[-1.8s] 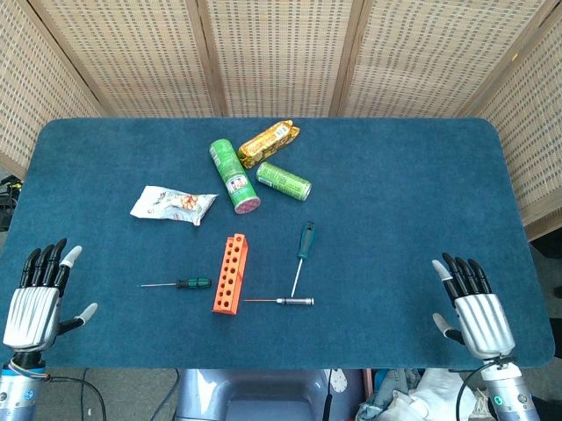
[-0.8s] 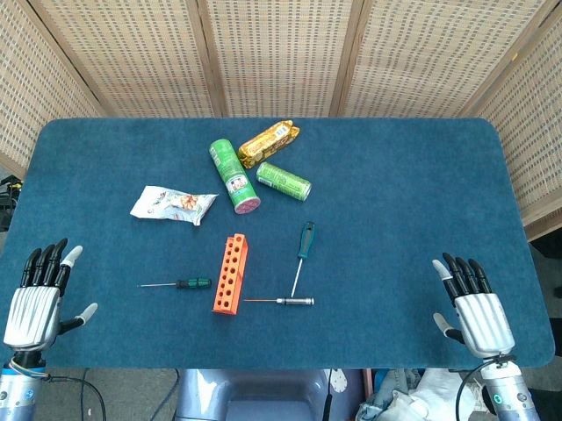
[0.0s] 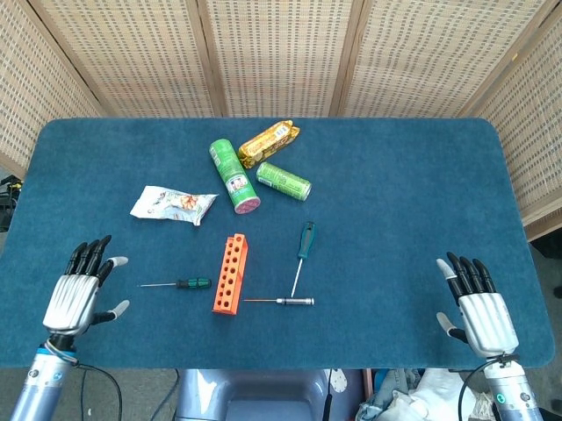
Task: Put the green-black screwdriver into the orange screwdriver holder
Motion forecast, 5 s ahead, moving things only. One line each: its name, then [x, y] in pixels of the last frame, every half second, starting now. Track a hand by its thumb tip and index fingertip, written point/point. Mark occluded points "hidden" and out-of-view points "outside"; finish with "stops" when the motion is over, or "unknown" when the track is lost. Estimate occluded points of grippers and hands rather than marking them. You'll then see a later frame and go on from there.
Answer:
green-black screwdriver: [182, 283] [182, 283] [182, 283] [182, 283] [182, 284] [180, 280] [174, 267] [193, 259] [210, 253] [224, 244] [238, 240]
left robot hand: [127, 303]/[126, 260] [161, 293]/[163, 261] [182, 290]/[186, 265] [190, 293]/[194, 269] [194, 291]/[196, 274] [193, 284]/[192, 272] [186, 271]/[183, 258] [203, 262]/[196, 248] [218, 258]/[213, 241] [231, 249]/[227, 232] [245, 246]/[240, 229]

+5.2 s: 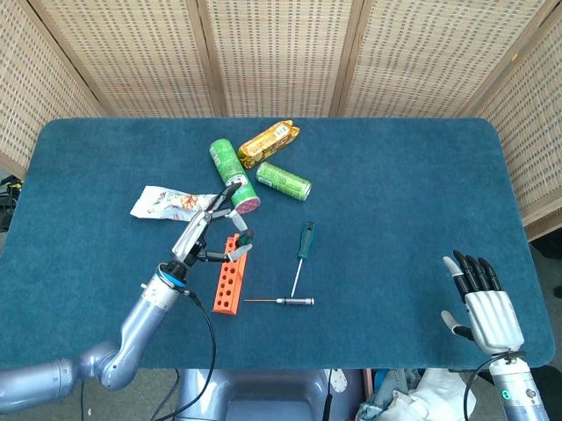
green-black screwdriver: [243, 240] [246, 245] [245, 247] [239, 249] [233, 253] stops
left robot hand: [250, 246]/[245, 230] [253, 251]/[248, 234] [252, 253]/[247, 237] [244, 255]/[240, 239] [237, 260]/[233, 244] [235, 264]/[232, 250] [234, 266]/[231, 253] [234, 263]/[234, 249] [233, 262]/[235, 239] [228, 258]/[230, 224] [188, 258]/[186, 219]

